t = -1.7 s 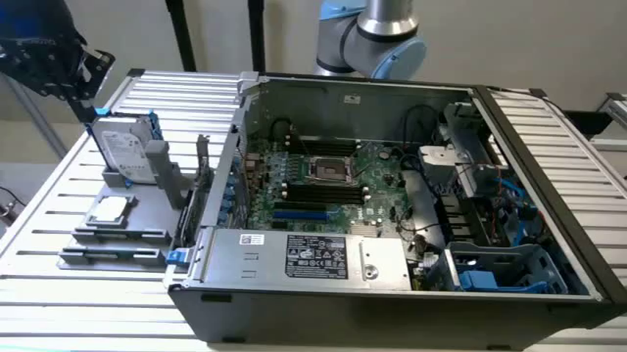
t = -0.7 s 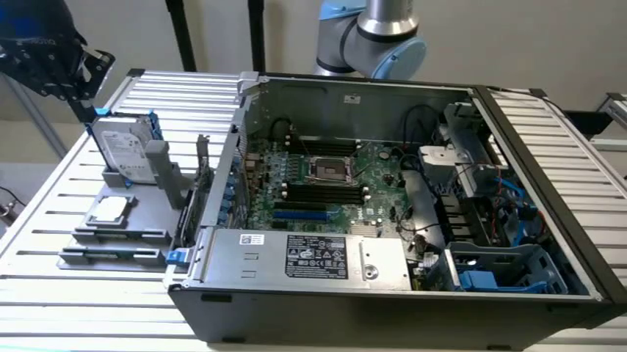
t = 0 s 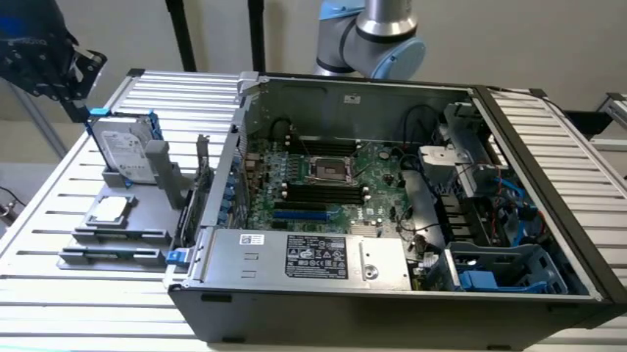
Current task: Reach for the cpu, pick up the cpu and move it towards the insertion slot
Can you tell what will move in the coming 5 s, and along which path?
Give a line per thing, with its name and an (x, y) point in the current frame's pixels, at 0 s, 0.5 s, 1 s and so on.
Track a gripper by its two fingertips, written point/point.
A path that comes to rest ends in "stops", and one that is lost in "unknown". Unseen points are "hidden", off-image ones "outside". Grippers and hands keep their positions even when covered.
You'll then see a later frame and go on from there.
gripper: (86, 121)/(85, 121) (75, 123)/(75, 123) (69, 125)/(68, 125) (72, 125)/(65, 125) (81, 125)/(56, 124) (88, 127)/(50, 126) (92, 131)/(50, 130) (94, 138)/(53, 137) (95, 146)/(54, 145) (96, 153)/(55, 152) (97, 161)/(56, 160)

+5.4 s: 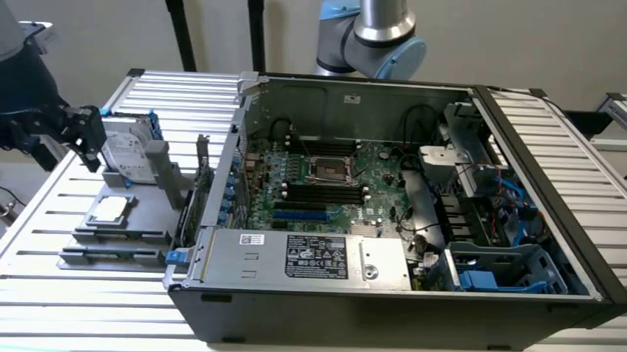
gripper: (96, 169)/(56, 169) (99, 178)/(58, 178) (109, 181)/(69, 181) (113, 183)/(74, 182) (115, 185)/(77, 184) (115, 186)/(78, 185) (116, 188)/(79, 188) (118, 191)/(82, 191) (120, 195)/(84, 195) (121, 198)/(86, 198) (123, 202)/(88, 201)

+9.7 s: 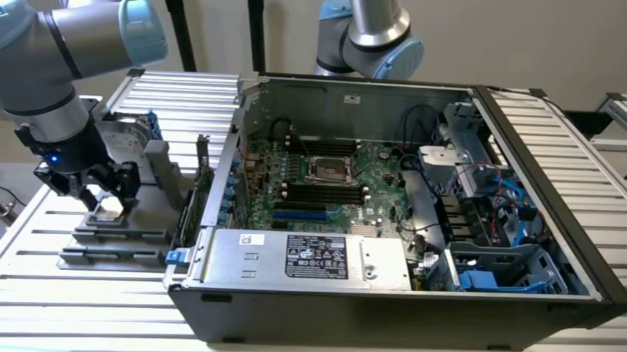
square silver CPU: (110, 209) (110, 209) (110, 209) (110, 209) (109, 209) (108, 206) (105, 201) (101, 193) (97, 184) (94, 174) (97, 163)
gripper: (129, 209)/(96, 209) (128, 209)/(97, 209) (127, 210)/(99, 210) (127, 210)/(100, 210) (127, 210)/(100, 210) (125, 208)/(99, 208) (122, 203)/(95, 203) (118, 195)/(89, 195) (114, 186)/(85, 185) (113, 177)/(82, 176) (115, 167)/(83, 166)

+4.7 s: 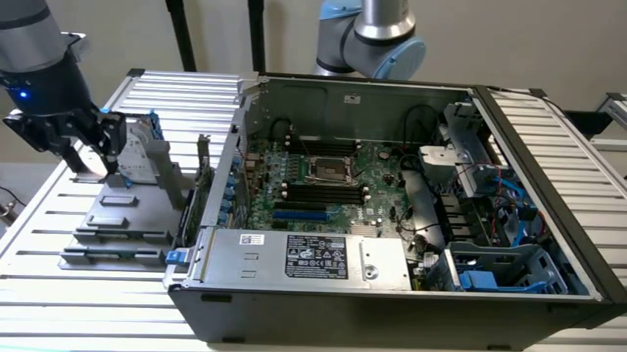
square silver CPU: (93, 170) (99, 159) (106, 148) (113, 136) (123, 123) (139, 118) (156, 114) (175, 112) (194, 111) (212, 110) (230, 110)
gripper: (113, 173)/(82, 172) (117, 162)/(85, 161) (125, 151)/(92, 150) (135, 139)/(101, 138) (147, 126)/(112, 125) (161, 117)/(126, 116) (179, 115)/(143, 114) (197, 114)/(162, 113) (216, 113)/(180, 112) (234, 112)/(199, 111) (251, 112)/(217, 110)

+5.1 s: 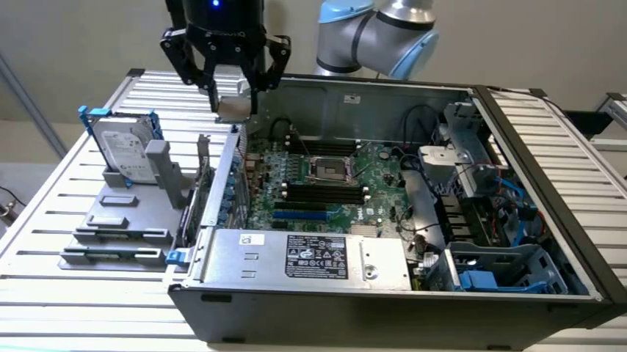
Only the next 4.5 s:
square silver CPU: (233, 110) (251, 110) (269, 111) (286, 113) (303, 115) (315, 114) (324, 111) (328, 109) stops
gripper: (255, 112)/(220, 110) (272, 112)/(238, 110) (289, 113)/(255, 111) (306, 115)/(273, 114) (322, 118)/(290, 117) (337, 118)/(305, 117) (344, 114)/(313, 113) (346, 111)/(316, 110) stops

